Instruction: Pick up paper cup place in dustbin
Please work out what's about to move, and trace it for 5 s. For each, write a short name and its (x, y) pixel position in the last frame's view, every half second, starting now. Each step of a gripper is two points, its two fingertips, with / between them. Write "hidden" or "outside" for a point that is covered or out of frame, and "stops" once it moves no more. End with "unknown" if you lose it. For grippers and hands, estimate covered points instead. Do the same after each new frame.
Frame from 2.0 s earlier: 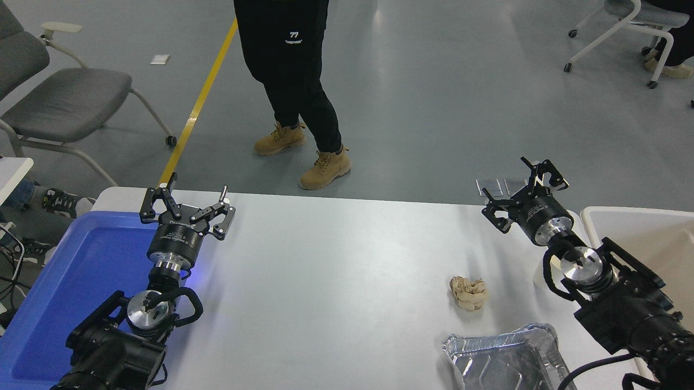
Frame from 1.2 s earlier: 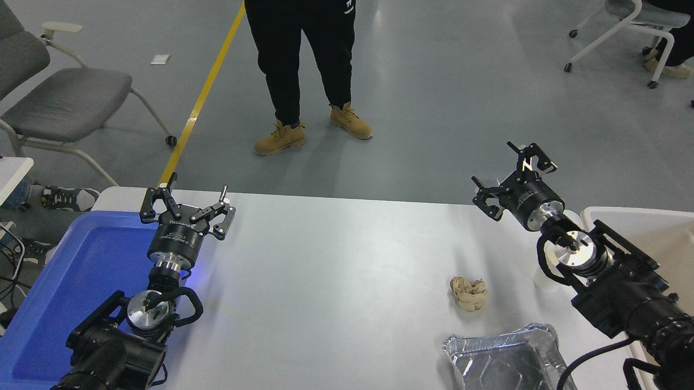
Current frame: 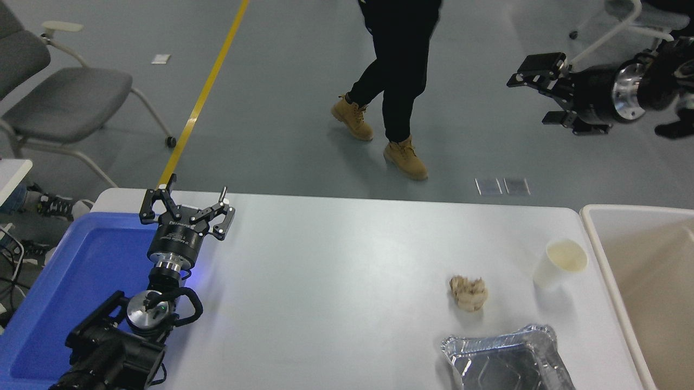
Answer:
white paper cup: (560, 264) (560, 264) (560, 264) (560, 264) (560, 264) (560, 264) (560, 264) (559, 264) (560, 265) (566, 261) (576, 223)
robot's right gripper: (511, 79)/(542, 114) (505, 131)/(561, 140) (545, 188)/(608, 186) (559, 221)/(620, 217) (579, 210)/(635, 204) (591, 227)/(643, 222) (579, 240)/(627, 235) (570, 257)/(615, 254) (577, 260)/(589, 259) (581, 260)/(581, 260) (585, 224)/(585, 224)

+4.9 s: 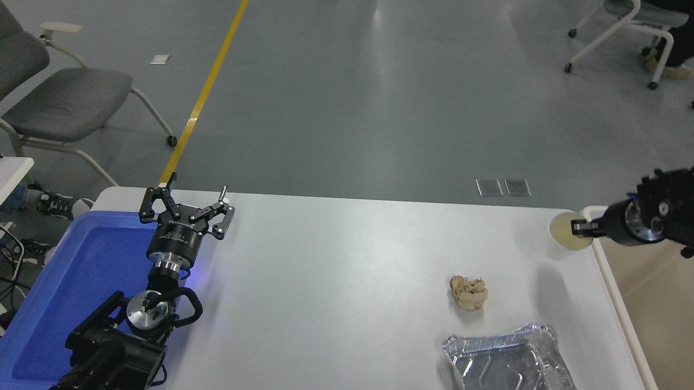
white paper cup: (568, 235) (616, 159) (654, 117) hidden hidden (689, 287) hidden hidden hidden hidden hidden
robot's right gripper: (582, 233)/(582, 233) (629, 159)/(629, 159) (693, 108)/(693, 108) outside outside outside outside outside/(684, 309) (662, 167)/(641, 208) (601, 83)/(579, 131) (567, 45)/(562, 99)

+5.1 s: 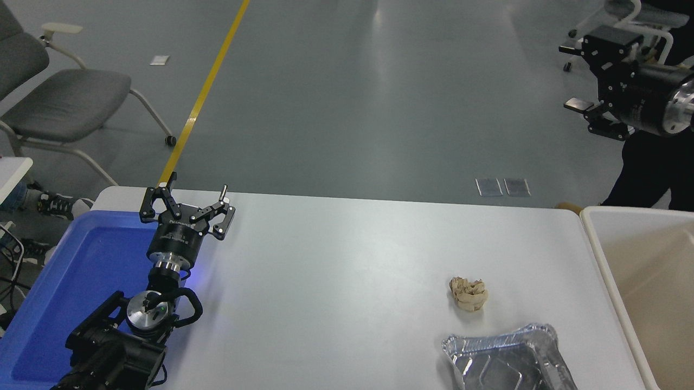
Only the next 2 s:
robot's right gripper: (565, 46)/(566, 99) (539, 99)/(573, 133) (505, 175)/(560, 166) (532, 244)/(594, 231) (512, 243)/(581, 250)

